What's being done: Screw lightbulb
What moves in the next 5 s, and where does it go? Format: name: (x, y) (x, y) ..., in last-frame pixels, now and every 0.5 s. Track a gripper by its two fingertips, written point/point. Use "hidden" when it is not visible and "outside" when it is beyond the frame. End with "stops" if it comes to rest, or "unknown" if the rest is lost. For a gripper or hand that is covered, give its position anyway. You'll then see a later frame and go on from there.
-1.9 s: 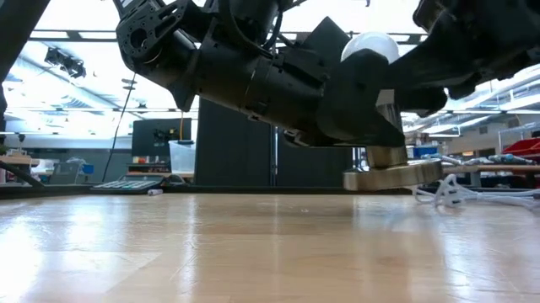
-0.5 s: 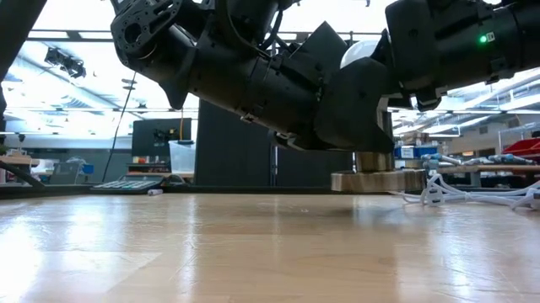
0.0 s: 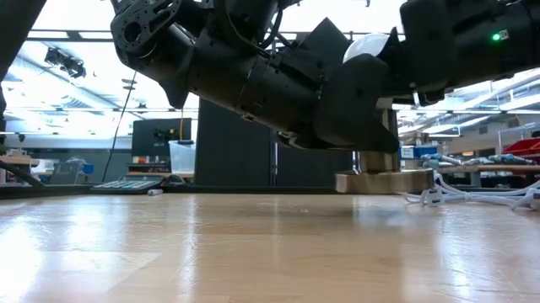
white light bulb: (373, 71) (387, 61) (414, 29) (407, 58) (396, 78) (382, 84) (382, 83) (375, 82) (376, 83) (378, 83) (381, 83)
brushed metal lamp base: (382, 157) (407, 165) (429, 145) (414, 172) (397, 179) (389, 179) stops
white power cord: (474, 194) (492, 197) (488, 199) (491, 195) (483, 195) (480, 194) stops
robot's left gripper: (371, 152)/(392, 153) (392, 158)/(411, 160) (412, 150)/(427, 149) (407, 165)/(420, 166) (389, 174)/(405, 176) (376, 173)/(395, 174) (377, 168)/(396, 169) (377, 169)/(396, 170) (372, 173)/(397, 175) (369, 181)/(392, 187) (374, 178)/(391, 181)
robot's right gripper: (333, 89)/(345, 94) (338, 94)/(336, 100) (388, 61)/(361, 78) (393, 77)/(358, 100) (395, 79)/(364, 101) (372, 109)/(365, 120) (374, 96)/(369, 110) (384, 84)/(372, 102) (390, 81)/(371, 101) (400, 77)/(378, 95) (388, 72)/(369, 92)

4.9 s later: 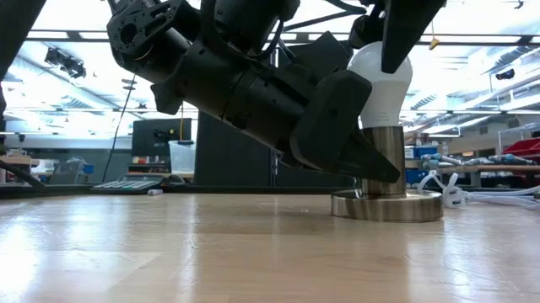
robot's left gripper: (374, 178)/(391, 181) (377, 180)/(394, 182) (377, 184)/(395, 184) (377, 184)/(395, 184) (375, 184)/(393, 185) (376, 184)/(394, 185) (378, 185)/(395, 186) (379, 188)/(395, 190) stops
robot's right gripper: (388, 72)/(369, 92) (392, 79)/(364, 95) (378, 102)/(376, 116) (355, 103)/(380, 118) (360, 122)/(395, 131) (368, 123)/(394, 130) (393, 125)/(390, 129) (414, 131)/(374, 126) (458, 100)/(407, 110) (510, 51)/(439, 67) (534, 20)/(473, 31)

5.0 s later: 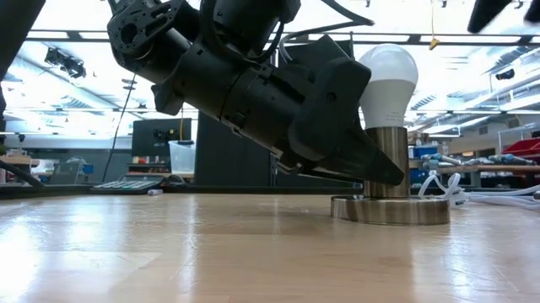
white light bulb: (386, 84) (380, 89) (372, 90) (376, 93) (386, 94) (395, 94) (399, 89) (396, 79) (392, 75) (396, 64) (397, 58)
brushed metal lamp base: (389, 181) (381, 180) (375, 177) (371, 176) (379, 178) (395, 180) (411, 177) (420, 167) (417, 162) (428, 165) (436, 169)
white power cord: (479, 194) (477, 194) (474, 194) (472, 194) (474, 194) (477, 194) (483, 195) (483, 198) (478, 199) (489, 198) (497, 197)
robot's left gripper: (374, 188)/(395, 188) (367, 183)/(389, 185) (360, 177)/(383, 179) (358, 176)/(381, 178) (358, 177)/(381, 178) (370, 180)/(392, 181) (391, 184)/(413, 185) (404, 175)/(429, 172) (401, 160)/(424, 155) (408, 164)/(429, 159) (422, 159)/(441, 158)
robot's right gripper: (534, 20)/(473, 31) (459, 122)/(444, 123) (375, 110)/(381, 124) (350, 109)/(362, 113) (391, 103)/(401, 97) (369, 129)/(375, 128) (359, 141)/(359, 143) (344, 109)/(346, 119) (341, 104)/(342, 114) (358, 97)/(349, 109) (365, 87)/(342, 102)

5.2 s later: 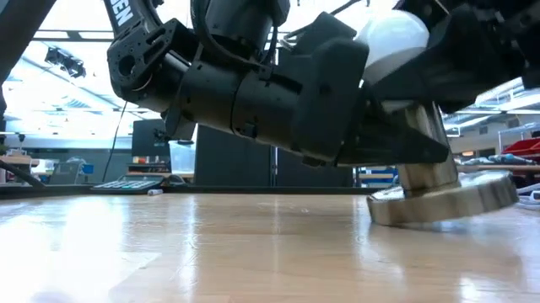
white light bulb: (397, 59) (408, 64) (401, 68) (383, 81) (369, 92) (368, 98) (360, 99) (365, 89) (365, 88) (363, 89) (361, 91)
brushed metal lamp base: (437, 170) (428, 167) (422, 169) (400, 170) (380, 177) (373, 180) (363, 181) stops
white power cord: (498, 197) (491, 195) (489, 195) (481, 195) (470, 194) (467, 194) stops
robot's left gripper: (419, 164)/(438, 163) (416, 164)/(436, 161) (412, 167)/(433, 164) (388, 166)/(411, 163) (368, 173)/(391, 173) (362, 174)/(386, 175) (363, 170)/(393, 172) (369, 169)/(392, 176) stops
robot's right gripper: (360, 97)/(338, 116) (406, 57)/(372, 93) (423, 47)/(383, 82) (416, 33)/(414, 82) (371, 59)/(393, 91) (370, 78)/(396, 106) (369, 64)/(386, 93) (394, 76)/(403, 94) (379, 104)/(390, 119) (349, 117)/(360, 123) (399, 129)/(402, 136)

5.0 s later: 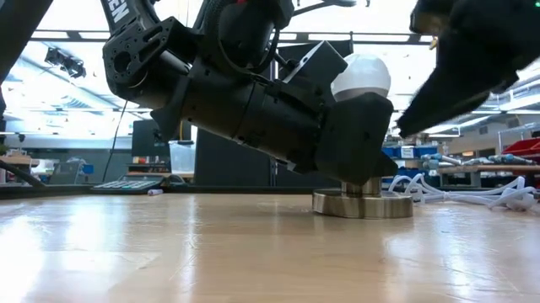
white light bulb: (361, 91) (361, 93) (364, 89) (356, 93) (403, 123) (489, 171) (518, 189) (533, 200) (538, 205) stops
brushed metal lamp base: (363, 180) (362, 180) (363, 180) (362, 180) (360, 180) (359, 180) (353, 180) (347, 179) stops
robot's left gripper: (367, 172)/(391, 176) (367, 171)/(391, 176) (368, 172)/(391, 176) (367, 172)/(391, 176) (368, 172)/(391, 176) (367, 171)/(391, 176) (355, 174)/(378, 179) (340, 156)/(373, 168) (370, 125)/(403, 123) (354, 57)/(377, 45) (343, 29)/outside
robot's right gripper: (399, 129)/(402, 136) (357, 120)/(364, 126) (395, 139)/(397, 144) (356, 114)/(362, 122) (397, 138)/(400, 140) (368, 131)/(375, 140) (380, 147)/(388, 145) (374, 110)/(383, 117) (451, 44)/(421, 84) (517, 68)/(467, 96) (487, 104)/(447, 115)

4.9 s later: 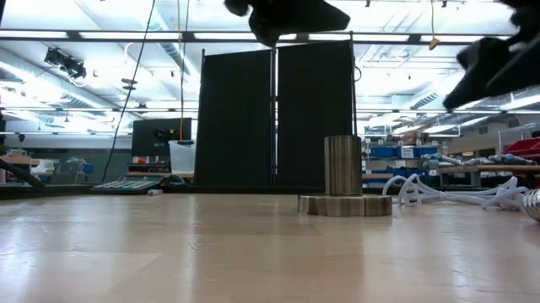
robot's left gripper: (346, 31)/(351, 2) (245, 115)/(227, 100) (186, 95)/(183, 93) (141, 73)/(141, 72) (122, 86)/(122, 86) (100, 121)/(100, 121) (92, 145)/(92, 145) (91, 145)/(91, 145) (92, 143)/(91, 143) (94, 133)/(93, 133) (106, 70)/(105, 69)
robot's right gripper: (489, 92)/(446, 104) (495, 92)/(463, 104) (481, 71)/(458, 81) (470, 84)/(459, 86) (480, 131)/(480, 131) (495, 176)/(493, 176) (500, 179)/(497, 179) (506, 203)/(503, 203) (505, 186)/(502, 186) (497, 108)/(494, 111) (495, 60)/(492, 63)

